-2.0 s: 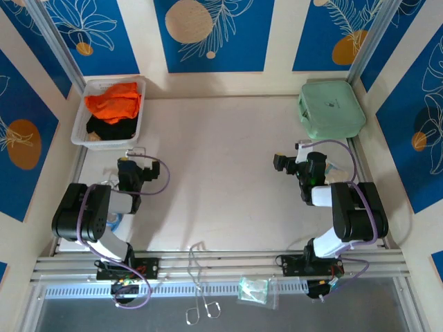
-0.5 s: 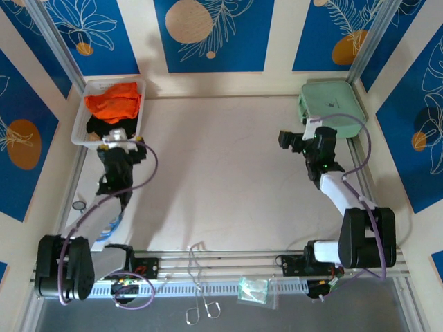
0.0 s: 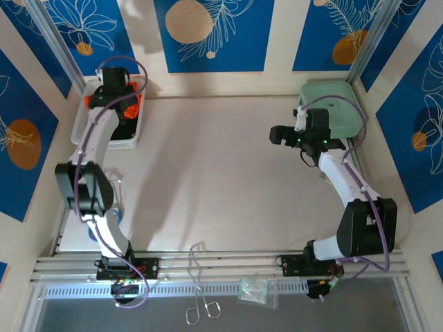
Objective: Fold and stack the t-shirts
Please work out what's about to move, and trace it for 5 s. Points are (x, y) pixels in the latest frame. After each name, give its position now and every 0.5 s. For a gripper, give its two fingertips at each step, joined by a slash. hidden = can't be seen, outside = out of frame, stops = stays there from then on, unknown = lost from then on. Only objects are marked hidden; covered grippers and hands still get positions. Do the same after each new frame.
orange t-shirt: (114, 102) (114, 102) (114, 102) (115, 103) (115, 103) (120, 102) (142, 98) (186, 143) (196, 155) (197, 155) (202, 156)
robot's left gripper: (103, 101)/(125, 95) (107, 112)/(125, 106) (117, 107)/(120, 105) (114, 116)/(131, 108) (119, 116)/(128, 110) (126, 111)/(126, 111) (138, 90)/(138, 89) (194, 153)/(195, 153) (186, 158)/(211, 161) (157, 168)/(182, 166) (171, 182)/(192, 179)
robot's right gripper: (275, 133)/(297, 135) (265, 145)/(286, 145) (261, 151)/(278, 150) (263, 146)/(283, 145) (264, 146)/(285, 144) (268, 143)/(289, 141) (272, 140)/(292, 139) (275, 141)/(296, 141) (254, 155)/(274, 157) (200, 175)/(216, 174) (215, 170)/(215, 170)

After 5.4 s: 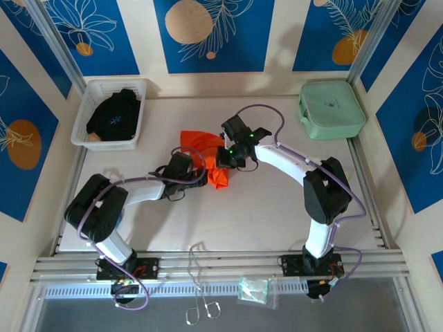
orange t-shirt: (205, 156) (208, 154) (211, 154) (217, 157) (235, 173) (236, 173) (241, 174) (242, 180) (239, 188) (237, 185) (231, 176)
robot's left gripper: (186, 179)/(203, 176) (190, 177)/(201, 174) (208, 166)/(208, 166) (196, 162)/(196, 162) (195, 174)/(213, 174) (216, 184)/(229, 185) (214, 181)/(214, 181) (192, 173)/(192, 173) (184, 181)/(184, 181) (182, 180)/(182, 180) (171, 166)/(171, 166)
robot's right gripper: (219, 166)/(220, 166) (216, 168)/(229, 169) (219, 166)/(233, 168) (234, 168)/(234, 168) (247, 156)/(248, 156) (253, 156)/(253, 156) (270, 155)/(271, 155) (289, 198)/(294, 205) (282, 177)/(301, 193) (278, 173)/(281, 176) (291, 149)/(291, 150)

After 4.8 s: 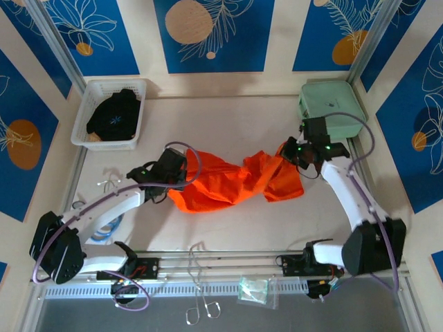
orange t-shirt: (233, 181) (231, 181) (233, 191) (230, 187) (225, 179) (221, 170) (225, 160) (228, 153) (229, 148) stops
robot's left gripper: (176, 175)/(176, 175) (167, 168)/(167, 168) (166, 173)/(167, 173) (168, 175)/(168, 175) (167, 173)/(168, 173) (163, 144)/(163, 144) (161, 123)/(162, 123) (171, 118)/(171, 118) (164, 114)/(188, 121) (162, 175)/(187, 180) (176, 172)/(193, 173)
robot's right gripper: (284, 154)/(284, 154) (293, 198)/(294, 199) (284, 182)/(299, 193) (272, 184)/(285, 191) (278, 161)/(279, 161) (290, 148)/(291, 148) (303, 127)/(303, 127) (284, 109)/(285, 109) (261, 108)/(279, 114) (278, 159)/(294, 167) (283, 165)/(291, 169)

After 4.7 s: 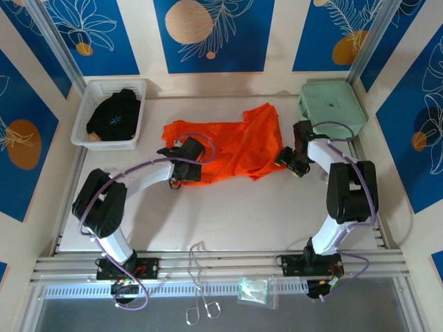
orange t-shirt: (228, 147) (228, 147) (231, 148) (233, 148) (231, 148) (230, 148) (231, 148) (232, 148) (235, 152) (238, 159) (243, 177)
robot's left gripper: (169, 172)/(192, 174) (181, 173)/(188, 173) (178, 170)/(178, 170) (172, 167)/(172, 167) (166, 169)/(179, 171) (165, 168)/(182, 170) (166, 171)/(182, 173) (170, 179)/(178, 179) (178, 181)/(178, 181) (172, 173)/(172, 173) (164, 185)/(165, 185)
robot's right gripper: (280, 165)/(294, 172) (287, 163)/(287, 163) (291, 145)/(291, 145) (269, 113)/(279, 116) (269, 140)/(285, 143) (282, 158)/(292, 162) (287, 159)/(287, 159) (281, 152)/(282, 153) (290, 164)/(291, 164) (301, 174)/(302, 174) (325, 189)/(325, 189)

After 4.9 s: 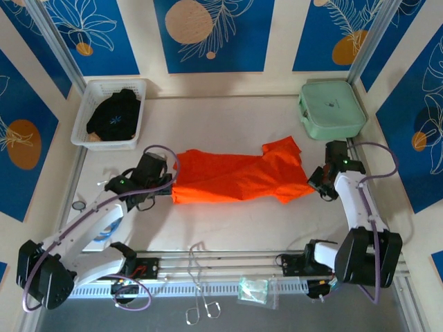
orange t-shirt: (243, 176) (243, 182) (242, 189) (242, 189) (240, 185) (237, 181) stops
robot's left gripper: (165, 182)/(166, 182) (163, 199)/(164, 199) (157, 208)/(176, 205) (172, 177)/(188, 174) (187, 164)/(187, 163) (182, 157)/(182, 157) (181, 157)/(181, 157) (179, 152)/(186, 150) (173, 148)/(188, 146) (195, 187)/(209, 187) (192, 198)/(207, 199)
robot's right gripper: (320, 189)/(320, 190) (324, 188)/(324, 188) (316, 182)/(327, 191) (288, 155)/(307, 163) (287, 152)/(287, 152) (294, 163)/(294, 163) (279, 201)/(291, 206) (287, 159)/(303, 166) (285, 139)/(294, 142) (286, 142)/(286, 142) (281, 125)/(282, 125)

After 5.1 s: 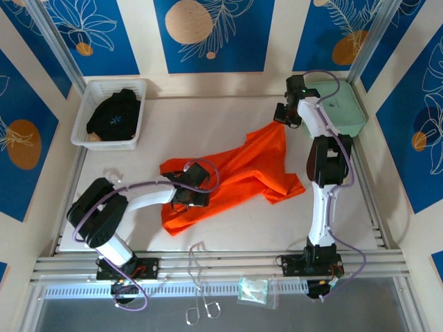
orange t-shirt: (233, 180) (229, 185) (226, 188) (226, 188) (226, 187) (228, 182) (234, 176) (238, 173) stops
robot's left gripper: (188, 199)/(203, 200) (183, 195)/(205, 198) (189, 177)/(213, 182) (202, 188)/(225, 194) (204, 192)/(227, 199) (200, 198)/(221, 205) (208, 203)/(227, 215) (203, 175)/(226, 188) (162, 172)/(173, 172) (165, 168)/(173, 167) (170, 169)/(176, 167)
robot's right gripper: (282, 122)/(283, 122) (280, 175)/(290, 178) (291, 152)/(304, 158) (278, 153)/(289, 159) (271, 147)/(276, 150) (274, 132)/(274, 132) (264, 101)/(264, 101) (262, 106)/(272, 110) (275, 110)/(283, 113) (273, 147)/(278, 149) (278, 153)/(283, 154)

